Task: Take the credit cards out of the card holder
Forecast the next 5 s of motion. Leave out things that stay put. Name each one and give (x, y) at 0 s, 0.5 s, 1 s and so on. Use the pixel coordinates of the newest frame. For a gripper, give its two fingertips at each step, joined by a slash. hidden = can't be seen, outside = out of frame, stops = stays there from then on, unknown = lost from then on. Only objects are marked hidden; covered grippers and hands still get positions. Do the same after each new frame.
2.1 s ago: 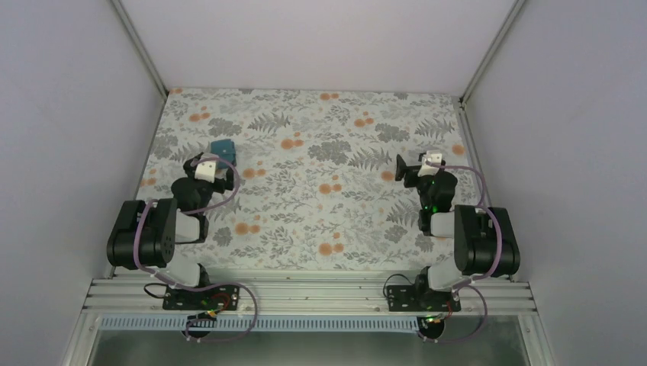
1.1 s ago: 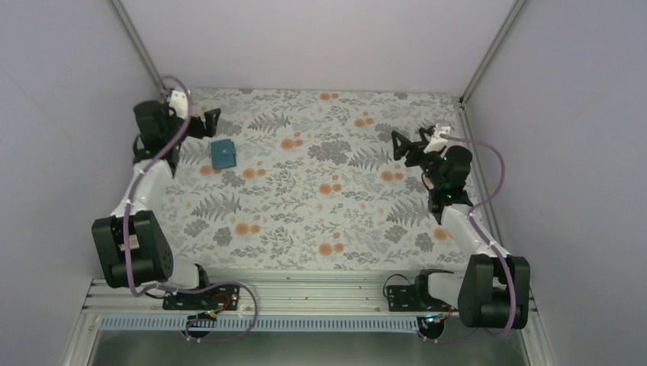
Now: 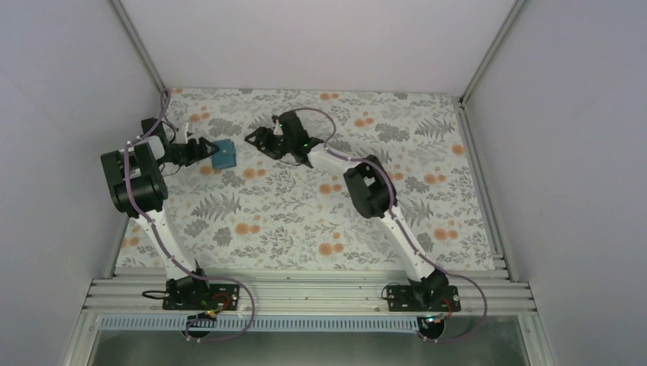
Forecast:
teal card holder: (223, 154) (223, 154) (222, 141) (219, 126) (210, 125) (206, 127) (204, 123) (210, 133) (213, 136) stops
robot's left gripper: (206, 155)/(219, 149) (214, 156)/(222, 152) (223, 158)/(224, 157) (217, 133)/(220, 134) (209, 123)/(213, 124) (200, 141)/(204, 142) (200, 137)/(204, 139) (204, 143)/(209, 144) (208, 144)/(212, 145) stops
robot's right gripper: (245, 139)/(257, 148) (231, 149)/(237, 158) (232, 151)/(237, 158) (265, 112)/(277, 115) (303, 110)/(316, 109) (200, 153)/(214, 146) (203, 142)/(214, 137) (224, 127)/(235, 124) (217, 111)/(234, 107) (210, 124)/(223, 120) (219, 135)/(231, 131)

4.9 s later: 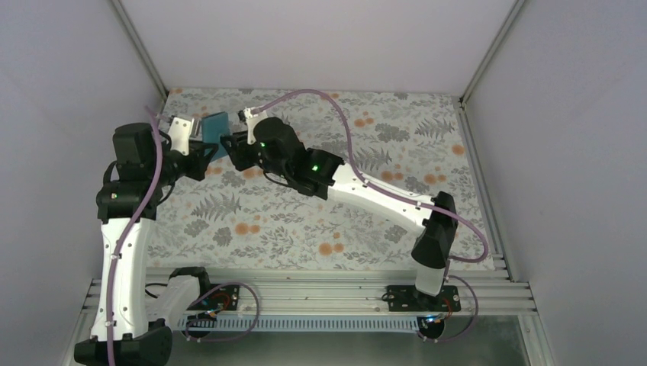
teal card holder: (215, 136) (215, 136) (214, 136) (214, 136) (213, 136) (221, 140) (227, 143) (240, 148) (253, 152) (261, 152) (268, 144)
robot's left gripper: (211, 144)/(215, 145) (211, 144)/(215, 145) (210, 144)/(214, 145) (210, 145)/(214, 146) (209, 145)/(213, 146) (208, 145)/(213, 146) (218, 148)/(222, 149) (231, 118)/(234, 121) (246, 149)/(247, 154) (249, 159)/(250, 165) (249, 165)/(250, 171)
robot's right gripper: (222, 139)/(233, 135) (214, 134)/(225, 130) (213, 133)/(223, 130) (214, 136)/(224, 133) (215, 137)/(223, 135) (221, 135)/(222, 135) (344, 144)/(347, 143) (298, 138)/(311, 112) (280, 145)/(282, 119) (275, 159)/(274, 136) (263, 163)/(262, 157)

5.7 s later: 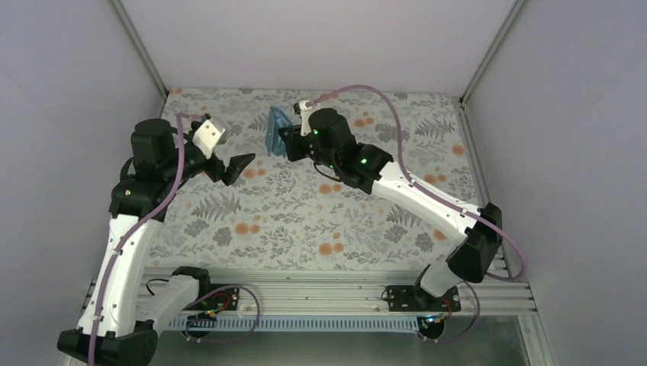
teal card holder: (278, 132) (275, 132) (271, 131) (272, 134) (270, 134) (266, 134) (263, 134) (267, 140) (276, 150) (293, 131) (293, 125)
robot's left gripper: (228, 127)/(254, 155) (240, 117)/(265, 140) (238, 122)/(254, 140) (241, 127)/(256, 150) (242, 117)/(266, 148) (247, 119)/(269, 145) (252, 129)/(259, 138) (259, 133)/(264, 141) (268, 151)/(270, 158) (235, 117)/(246, 127) (258, 130)/(266, 144)
robot's right gripper: (281, 131)/(284, 130) (269, 134)/(273, 133) (279, 131)/(282, 129) (278, 138)/(280, 136) (275, 134)/(278, 133) (267, 131)/(270, 130) (267, 134)/(269, 133) (264, 142)/(273, 132) (289, 156)/(289, 153) (304, 139)/(306, 137) (302, 119)/(306, 119)

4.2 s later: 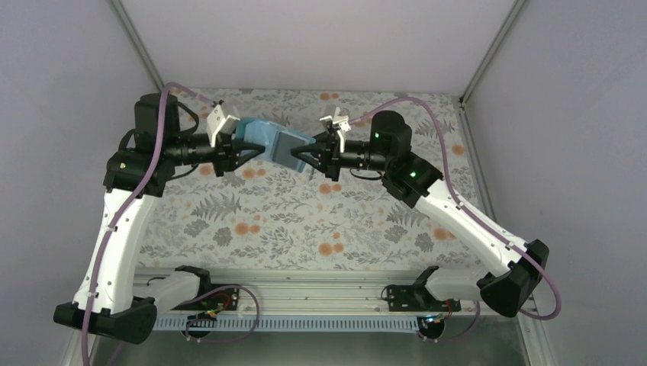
teal card holder: (275, 144) (309, 120) (277, 128) (270, 128) (268, 130) (271, 135) (274, 128) stops
robot's left gripper: (258, 137)/(263, 147) (236, 117)/(248, 130) (278, 148)/(284, 161) (274, 139)/(279, 147) (249, 124)/(255, 130) (236, 119)/(253, 135) (260, 132)/(271, 154) (287, 147)/(290, 155) (286, 134)/(289, 139) (268, 127)/(271, 131) (251, 123)/(257, 130)
robot's right gripper: (293, 150)/(294, 147) (320, 124)/(324, 124) (287, 132)/(290, 131) (275, 132)/(278, 132) (276, 132)/(279, 131) (282, 138)/(284, 137) (285, 130)/(288, 129) (285, 126)/(287, 126) (284, 126)/(286, 126) (281, 128)/(283, 128) (279, 130)/(282, 130)

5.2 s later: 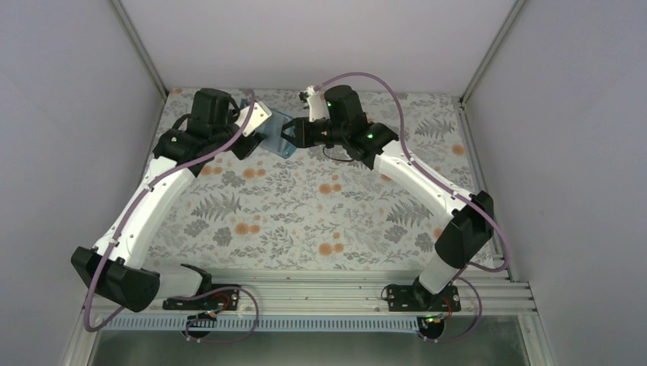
teal card holder: (272, 128) (278, 147) (286, 173) (277, 175) (275, 168) (277, 163) (277, 166) (277, 169) (280, 173) (277, 170) (270, 160)
robot's left gripper: (252, 122)/(264, 136) (250, 127)/(265, 145) (255, 156)/(275, 183) (264, 156)/(283, 181) (251, 148)/(275, 171) (252, 141)/(273, 168) (256, 145)/(270, 178) (250, 142)/(266, 176) (248, 143)/(263, 178) (269, 172)/(270, 175) (260, 162)/(261, 163)
robot's right gripper: (278, 132)/(281, 131) (285, 143)/(288, 142) (295, 180)/(298, 180) (283, 172)/(286, 172) (280, 168)/(284, 169) (282, 164)/(284, 162) (288, 171)/(290, 167) (294, 171)/(295, 167) (299, 174)/(300, 171) (299, 177)/(299, 173) (308, 149)/(325, 134)

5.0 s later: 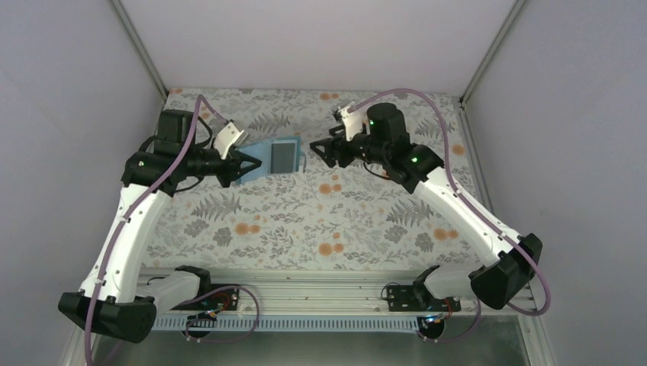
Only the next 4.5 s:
teal card holder: (270, 159) (274, 166) (277, 170) (276, 170) (275, 170) (274, 170) (273, 170) (271, 170) (268, 168) (269, 159)
robot's left gripper: (259, 161)/(260, 162) (265, 168)/(265, 169) (265, 170)/(266, 171) (266, 172)/(266, 173) (265, 172)/(266, 173) (264, 171)/(265, 173) (263, 171)/(264, 172) (264, 172)/(264, 173) (262, 170)/(263, 175) (258, 159)/(268, 185)
robot's right gripper: (311, 145)/(329, 132) (303, 172)/(313, 148) (306, 175)/(310, 153) (307, 171)/(312, 150) (302, 171)/(305, 158) (294, 175)/(297, 160) (292, 172)/(297, 158) (274, 185)/(278, 171) (269, 167)/(271, 164) (279, 149)/(283, 147)

